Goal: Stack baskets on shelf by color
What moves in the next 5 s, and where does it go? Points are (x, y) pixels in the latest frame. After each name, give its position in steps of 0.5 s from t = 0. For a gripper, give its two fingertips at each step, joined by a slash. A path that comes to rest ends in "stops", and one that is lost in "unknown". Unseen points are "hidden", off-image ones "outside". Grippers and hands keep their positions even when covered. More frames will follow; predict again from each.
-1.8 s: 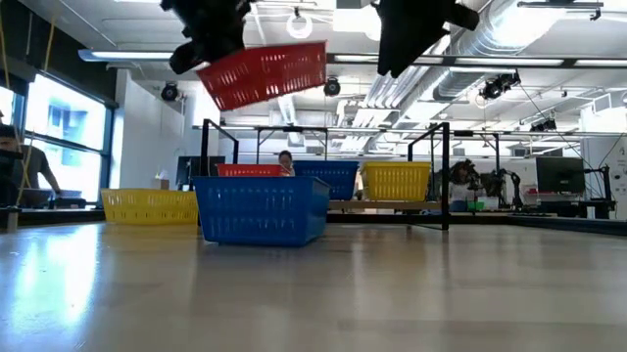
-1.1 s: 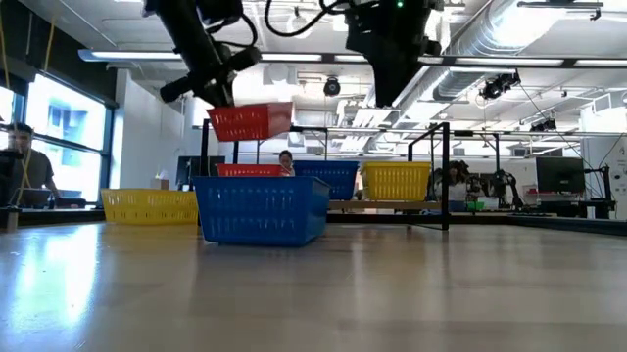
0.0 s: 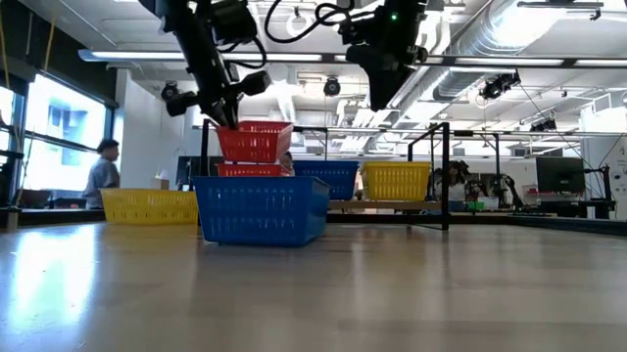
red plastic basket: (253, 142) (257, 149) (257, 150) (257, 152) (252, 158) (250, 176) stops
robot's left gripper: (234, 132)/(234, 132) (236, 140)/(236, 140) (237, 141)/(239, 141) (237, 139)/(240, 138) (233, 133)/(237, 132) (231, 135)/(238, 133) (255, 101)/(260, 99) (219, 79)/(222, 77) (186, 54)/(187, 51) (164, 26)/(163, 21) (159, 20)/(159, 15)
robot's right gripper: (374, 111)/(378, 110) (374, 111)/(378, 110) (378, 112)/(382, 110) (380, 113)/(385, 111) (381, 113)/(385, 111) (382, 113)/(386, 111) (383, 117)/(387, 117) (356, 84)/(359, 91) (305, 2)/(308, 25) (260, 64)/(265, 82) (260, 159)/(267, 167)

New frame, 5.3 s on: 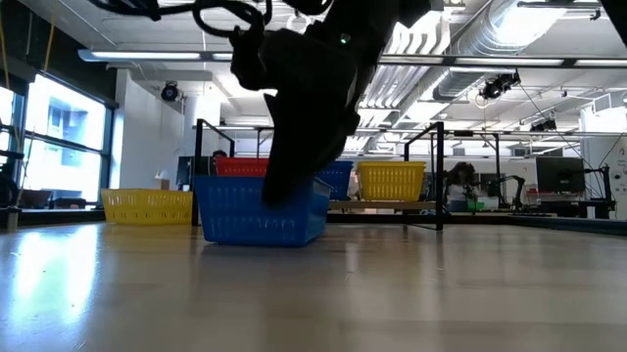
blue plastic basket: (262, 210) (269, 170) (277, 129) (296, 110) (319, 123) (319, 134) (319, 139) (319, 142) (319, 145) (319, 152) (319, 163)
robot's left gripper: (159, 20)/(159, 15) (159, 20)/(158, 15) (159, 20)/(159, 15) (160, 24)/(160, 16) (163, 31)/(165, 23) (164, 37)/(168, 29) stops
robot's right gripper: (266, 198)/(273, 201) (279, 198)/(279, 198) (285, 114)/(285, 114) (312, 100)/(312, 100) (335, 121)/(335, 121) (333, 130)/(333, 130) (333, 134)/(333, 134) (331, 135)/(331, 135) (330, 138)/(330, 138) (331, 143)/(331, 143) (331, 144)/(331, 143)

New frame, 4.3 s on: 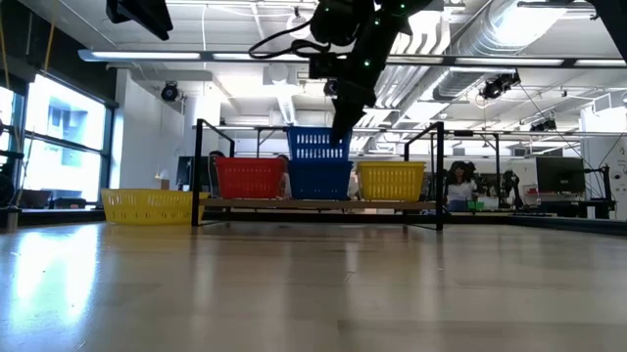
blue plastic basket: (318, 148) (319, 159) (319, 169) (319, 176) stops
robot's left gripper: (166, 38)/(170, 31) (166, 38)/(170, 31) (166, 38)/(170, 31) (136, 48)/(141, 42) (105, 84)/(106, 78) (102, 143)/(100, 141) (127, 159)/(126, 161) (159, 160)/(161, 162) (153, 179)/(155, 184) (142, 194)/(144, 201) (138, 195)/(139, 198)
robot's right gripper: (332, 143)/(332, 142) (330, 144)/(331, 143) (331, 142)/(332, 141) (329, 108)/(331, 107) (333, 97)/(335, 96) (338, 102)/(341, 100) (342, 104)/(345, 103) stops

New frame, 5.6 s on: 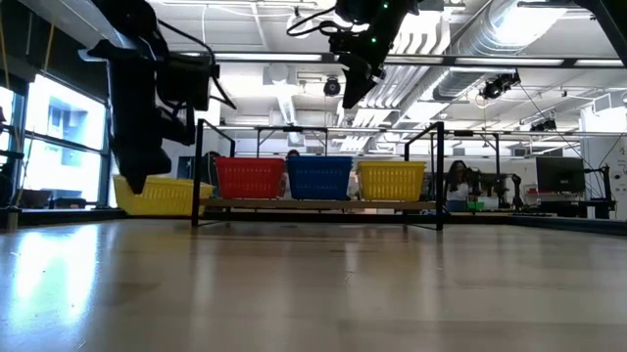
yellow plastic basket: (162, 197) (144, 154) (176, 102) (202, 65) (204, 50) (182, 35) (195, 25) (211, 18) (226, 12) (235, 22) (286, 55)
robot's left gripper: (139, 189)/(139, 189) (124, 147)/(124, 147) (150, 88)/(150, 88) (171, 51)/(171, 51) (156, 39)/(156, 39) (116, 20)/(116, 20) (120, 11)/(120, 11) outside (156, 2)/(156, 2) (179, 6)/(169, 4) (196, 16)/(173, 10)
robot's right gripper: (344, 107)/(347, 107) (344, 107)/(347, 107) (343, 106)/(347, 106) (343, 101)/(346, 103) (340, 76)/(340, 82) (334, 19)/(326, 29) outside outside outside outside (304, 14)/(304, 14)

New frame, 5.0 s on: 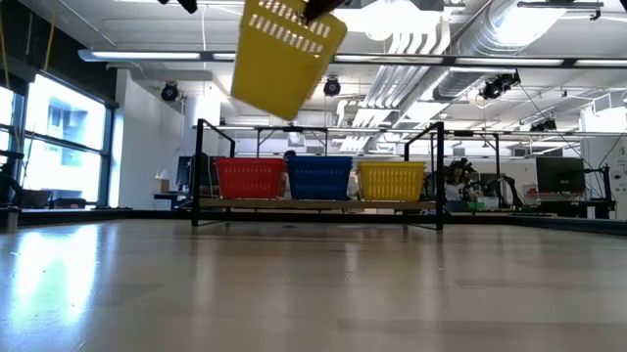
yellow plastic basket: (286, 55) (320, 82) (353, 110) (387, 138) (388, 145) (389, 153) (389, 176) stops
robot's left gripper: (196, 16)/(173, 10) (205, 24)/(190, 21) (211, 41)/(201, 40) (212, 51)/(206, 49) (220, 51)/(217, 49) (220, 51)/(217, 49) (220, 51)/(217, 49) (220, 50)/(216, 47) (220, 48)/(215, 43) (220, 43)/(214, 38) (218, 44)/(217, 36)
robot's right gripper: (304, 14)/(304, 14) (344, 60)/(344, 60) (388, 89)/(388, 89) (396, 127)/(396, 127) (399, 140)/(399, 140) (399, 144)/(399, 144) (395, 135)/(394, 133) (409, 103)/(410, 106) (472, 91)/(474, 97) (602, 98)/(606, 103) outside

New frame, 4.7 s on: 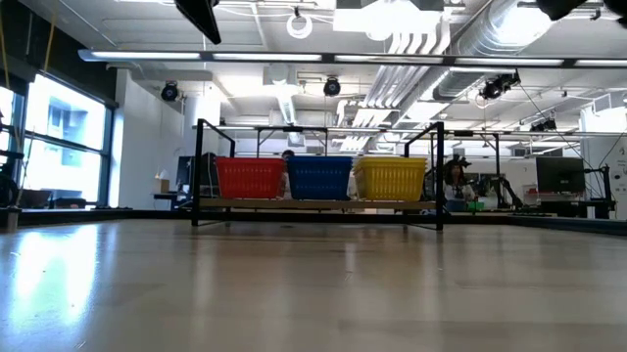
red plastic basket: hidden hidden hidden hidden hidden (507, 146) (354, 103) (301, 89) (276, 60) (269, 38) (265, 46)
robot's left gripper: (219, 44)/(215, 37) (217, 44)/(217, 36) (224, 41)/(225, 32) (225, 41)/(226, 32) (227, 35)/(227, 25) (243, 7)/outside (252, 14)/(241, 6) (267, 33)/(254, 33) (267, 41)/(253, 43) (257, 46)/(248, 49) (252, 48)/(251, 48)
robot's right gripper: outside outside outside outside outside (532, 119)/(532, 119) (396, 102)/(396, 102) (348, 96)/(348, 96) (325, 71)/(325, 71) (312, 23)/(312, 23) (311, 18)/(314, 23)

